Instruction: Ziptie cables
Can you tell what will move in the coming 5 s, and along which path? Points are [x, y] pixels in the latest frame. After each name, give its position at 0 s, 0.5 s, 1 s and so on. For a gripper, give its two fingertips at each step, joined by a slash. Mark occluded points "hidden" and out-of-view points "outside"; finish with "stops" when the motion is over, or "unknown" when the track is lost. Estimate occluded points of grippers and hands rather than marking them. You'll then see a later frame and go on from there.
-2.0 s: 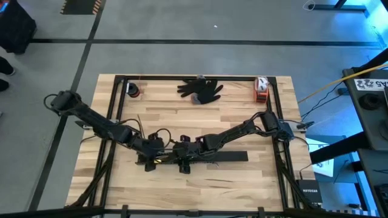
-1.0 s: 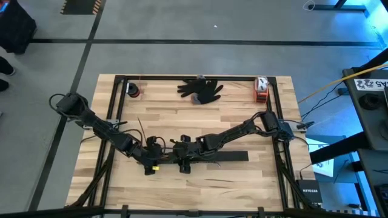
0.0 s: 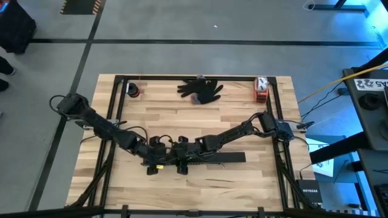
black zip tie: [150, 147] [147, 146] [147, 148] [148, 148] [148, 143] [149, 141] [149, 142] [151, 145] [150, 144] [151, 141] [152, 139]

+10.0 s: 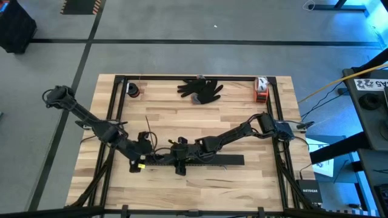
black zip tie: [151, 137] [151, 137] [151, 138] [150, 140] [150, 147] [152, 152] [153, 153] [151, 148] [150, 143] [151, 139] [150, 139]
robot's left gripper: [154, 151]/[152, 161] [156, 153]/[154, 163] [159, 153]/[157, 163] [159, 156]/[157, 165] [159, 154]/[158, 163] [162, 156]/[161, 164] [166, 159]/[165, 165] [163, 156]/[162, 166] [163, 155]/[161, 165] [164, 152]/[162, 164] [163, 146]/[163, 158]

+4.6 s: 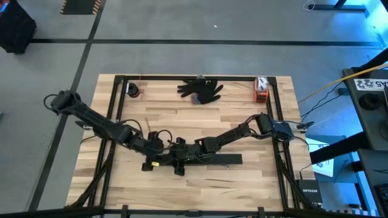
black zip tie: [152, 139] [150, 140] [147, 143] [140, 155] [138, 163] [141, 162] [141, 163] [142, 163] [145, 165] hidden hidden
robot's left gripper: [163, 150]/[161, 162] [163, 147]/[163, 158] [155, 146]/[156, 157] [147, 159]/[147, 168] [143, 163]/[143, 163] [138, 164]/[138, 164] [138, 165]/[138, 170] [144, 168]/[143, 175] [161, 162]/[161, 170] [159, 156]/[158, 166] [157, 155]/[156, 165]

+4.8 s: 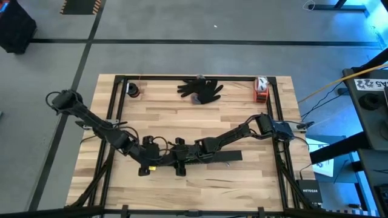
robot's left gripper: [158, 155]/[157, 165] [158, 155]/[157, 166] [161, 160]/[161, 166] [166, 159]/[166, 168] [159, 155]/[159, 165] [157, 156]/[157, 166] [159, 157]/[158, 167] [160, 159]/[160, 166] [162, 159]/[161, 169] [154, 159]/[154, 169] [155, 158]/[155, 167]

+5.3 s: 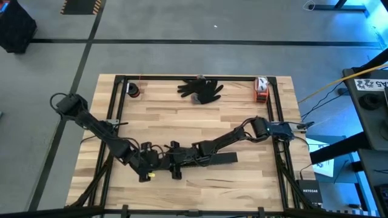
robot's left gripper: [157, 161]/[157, 167] [158, 161]/[158, 169] [154, 160]/[154, 169] [150, 157]/[150, 168] [154, 158]/[153, 168] [155, 160]/[154, 170] [156, 162]/[155, 171] [158, 160]/[157, 170] [158, 159]/[157, 171] [150, 157]/[150, 169] [152, 159]/[152, 169]

